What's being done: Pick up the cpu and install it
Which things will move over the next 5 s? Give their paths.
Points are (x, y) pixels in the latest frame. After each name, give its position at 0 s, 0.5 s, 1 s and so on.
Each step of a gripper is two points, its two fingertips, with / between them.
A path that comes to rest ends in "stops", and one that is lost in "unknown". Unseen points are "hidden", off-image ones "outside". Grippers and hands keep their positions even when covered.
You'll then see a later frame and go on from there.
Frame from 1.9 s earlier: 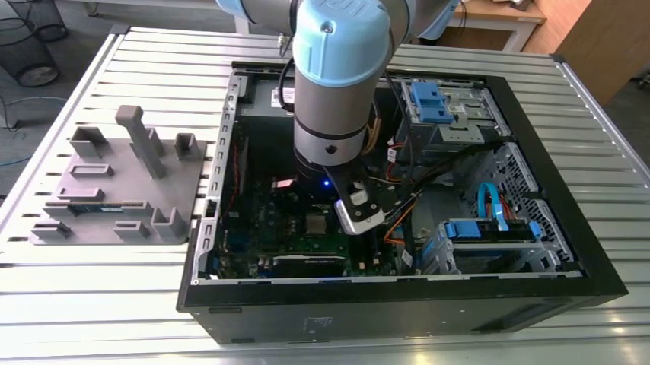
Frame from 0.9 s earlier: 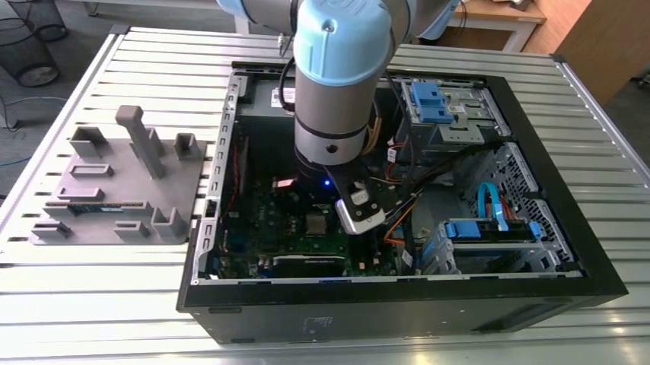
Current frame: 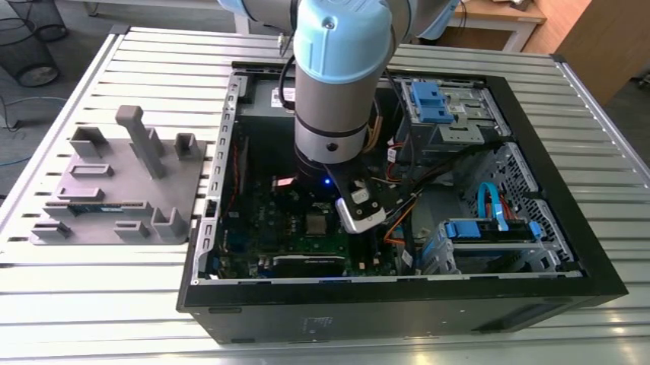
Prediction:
gripper: (336, 227)/(309, 226) (336, 226)/(309, 226) (331, 227)/(313, 226) (325, 227)/(319, 227) stops

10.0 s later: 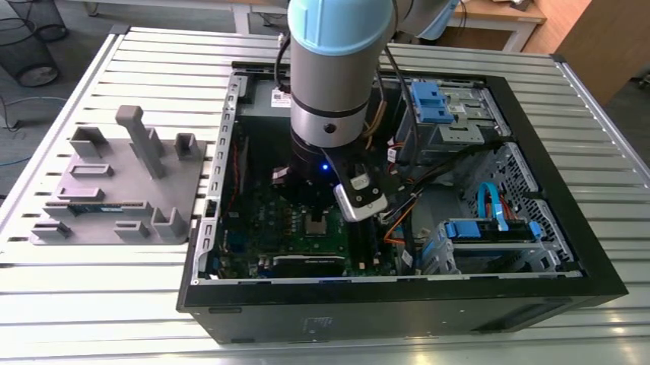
gripper: (320, 218)/(320, 218) (320, 217)/(320, 217) (321, 217)/(320, 217) (321, 217)/(321, 217) (324, 217)/(324, 217) (326, 217)/(326, 217) (326, 217)/(326, 217) (327, 216)/(327, 216) (330, 215)/(329, 215) stops

